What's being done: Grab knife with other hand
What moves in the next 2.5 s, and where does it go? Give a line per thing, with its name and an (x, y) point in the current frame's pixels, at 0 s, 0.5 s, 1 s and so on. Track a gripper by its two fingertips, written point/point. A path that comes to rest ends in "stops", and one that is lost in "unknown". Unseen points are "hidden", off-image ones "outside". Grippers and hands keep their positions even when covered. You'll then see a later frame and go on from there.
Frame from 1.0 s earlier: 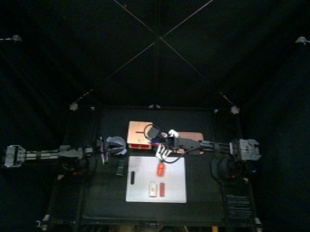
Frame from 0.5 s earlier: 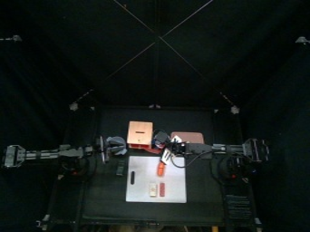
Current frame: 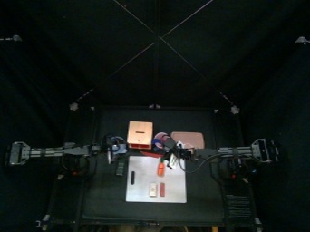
red plastic knife: (154, 155) (157, 157) (161, 160) (164, 161) stops
left gripper: (127, 153)/(126, 149) (134, 158)/(133, 156) (143, 161)/(142, 159) (152, 165)/(151, 162) (155, 166)/(156, 157) (156, 164)/(156, 159)
right gripper: (162, 157)/(163, 155) (165, 159)/(166, 157) (170, 162)/(170, 160) (173, 163)/(173, 161) stops

